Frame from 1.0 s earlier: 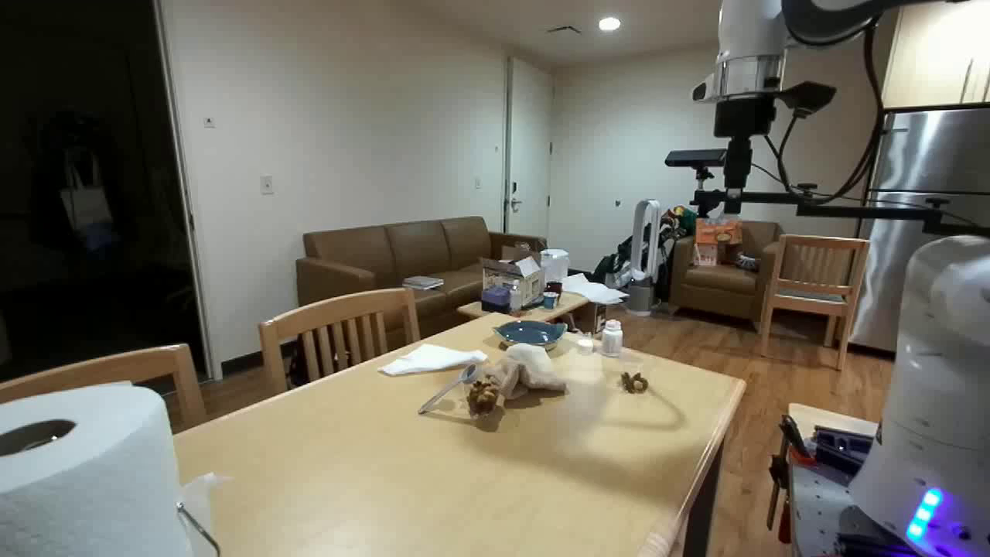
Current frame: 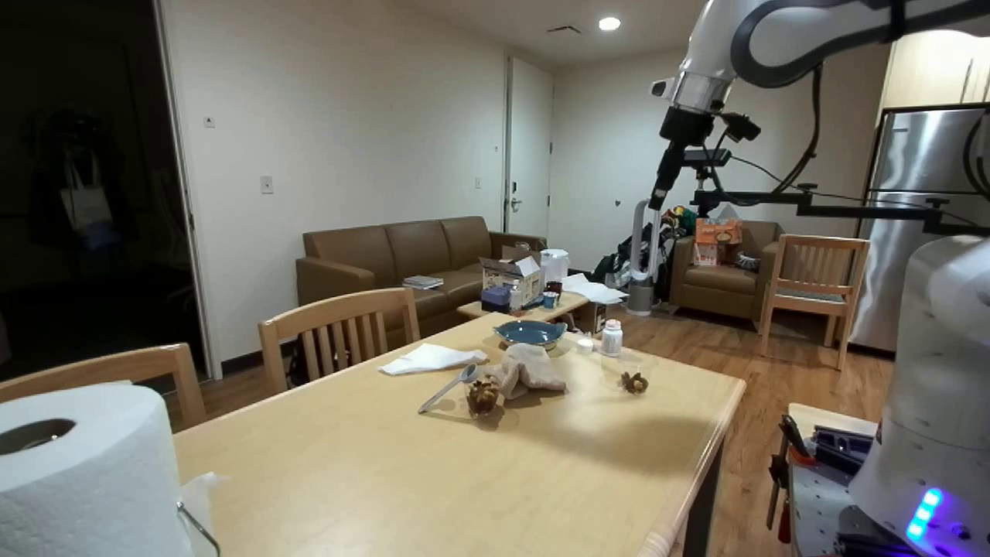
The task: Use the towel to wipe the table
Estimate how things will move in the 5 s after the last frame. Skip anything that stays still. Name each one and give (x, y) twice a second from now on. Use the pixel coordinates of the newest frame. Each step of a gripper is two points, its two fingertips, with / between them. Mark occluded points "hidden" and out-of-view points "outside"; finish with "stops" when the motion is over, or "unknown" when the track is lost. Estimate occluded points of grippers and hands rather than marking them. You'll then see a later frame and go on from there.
gripper: (657, 198)/(654, 209) (596, 223)/(601, 235) (589, 241)/(601, 251) (579, 277)/(606, 283) (572, 282)/(602, 286) (557, 294)/(590, 303) (527, 314)/(564, 323) (532, 318)/(570, 324) (517, 304)/(557, 306) (518, 314)/(555, 319) (518, 381)/(547, 392)

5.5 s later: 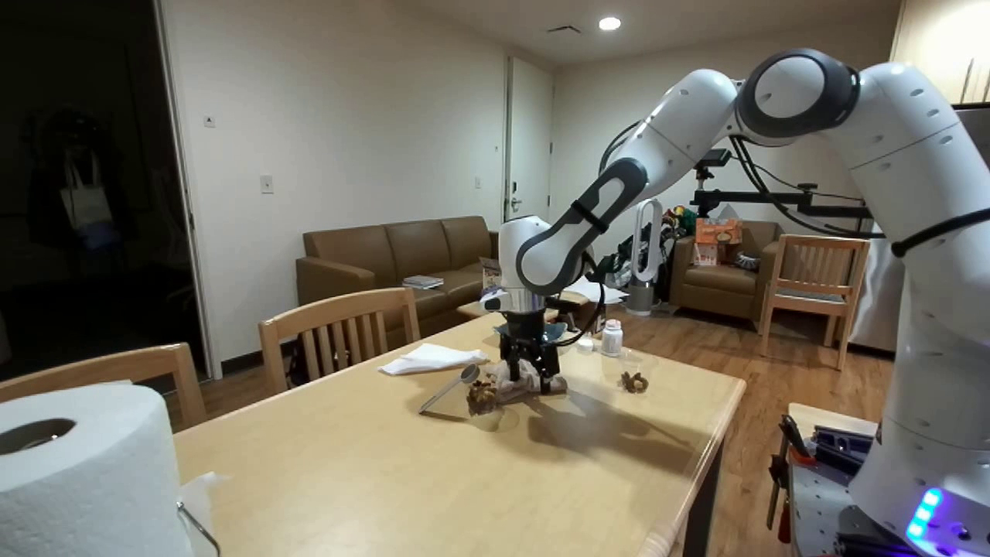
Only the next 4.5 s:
gripper: (517, 381)/(545, 394) (519, 384)/(543, 395) (526, 391)/(536, 395) (530, 397)/(533, 398) (521, 397)/(541, 403) (498, 388)/(536, 399) (499, 384)/(536, 395) (509, 358)/(540, 370) (520, 345)/(546, 358) (511, 349)/(535, 364)

